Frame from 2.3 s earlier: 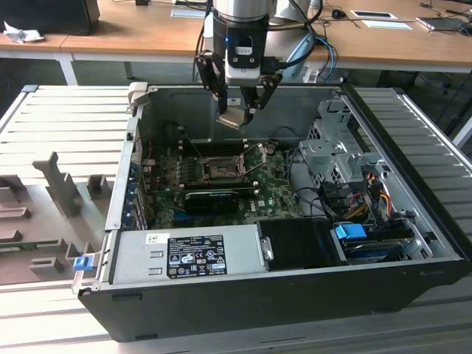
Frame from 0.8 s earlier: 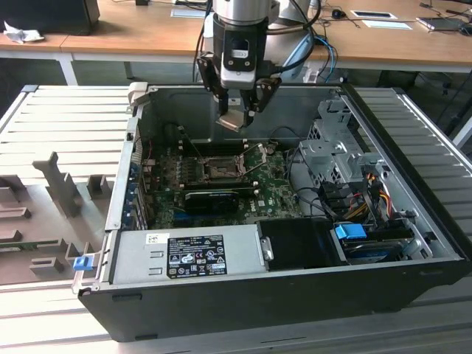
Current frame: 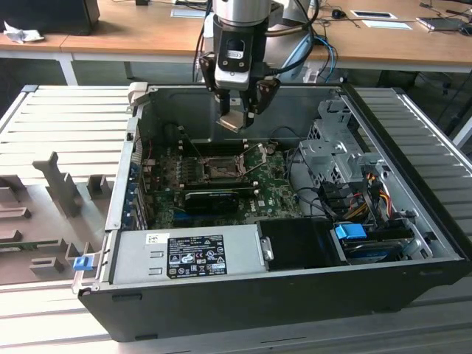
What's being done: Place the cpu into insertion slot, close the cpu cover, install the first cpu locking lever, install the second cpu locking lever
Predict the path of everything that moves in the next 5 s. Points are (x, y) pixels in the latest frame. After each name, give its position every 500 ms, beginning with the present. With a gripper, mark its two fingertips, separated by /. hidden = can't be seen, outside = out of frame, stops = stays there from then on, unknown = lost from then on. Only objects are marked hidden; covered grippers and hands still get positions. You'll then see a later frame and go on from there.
silver CPU chip: (235, 121) (235, 122) (235, 123) (235, 124) (235, 125) (235, 126) (235, 127) (235, 128) stops
gripper: (248, 131)/(227, 121) (248, 132)/(228, 121) (247, 134)/(229, 122) (247, 136)/(230, 123) (247, 137)/(230, 125) (247, 139)/(230, 126) (246, 139)/(231, 126) (246, 141)/(233, 127) (245, 142)/(234, 128) stops

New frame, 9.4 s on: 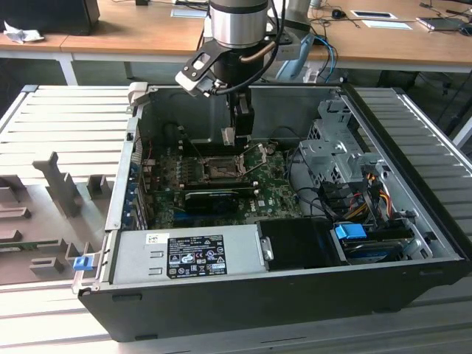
silver CPU chip: (235, 136) (234, 138) (234, 140) (234, 141) (234, 143) (234, 144) (234, 145) (234, 145) stops
gripper: (242, 151)/(238, 135) (242, 151)/(238, 135) (241, 153)/(238, 137) (241, 157)/(238, 141) (241, 158)/(238, 142) (240, 159)/(238, 143) (240, 160)/(238, 144) (240, 161)/(237, 145) stops

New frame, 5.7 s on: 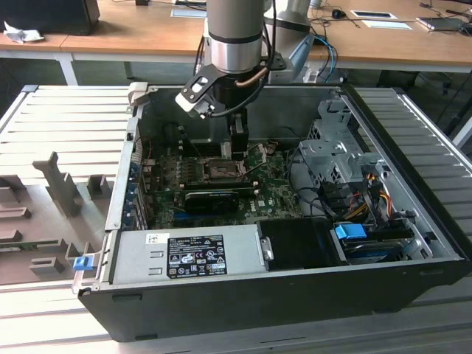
silver CPU chip: (232, 150) (230, 153) (229, 154) (228, 156) (227, 157) (226, 159) (225, 161) (224, 163) (223, 164) stops
gripper: (238, 167)/(236, 150) (236, 168)/(233, 153) (235, 170)/(232, 154) (234, 171)/(232, 155) (234, 172)/(231, 156) (231, 175)/(228, 159) (231, 177)/(228, 161) (230, 179)/(227, 164) (228, 179)/(225, 164) stops

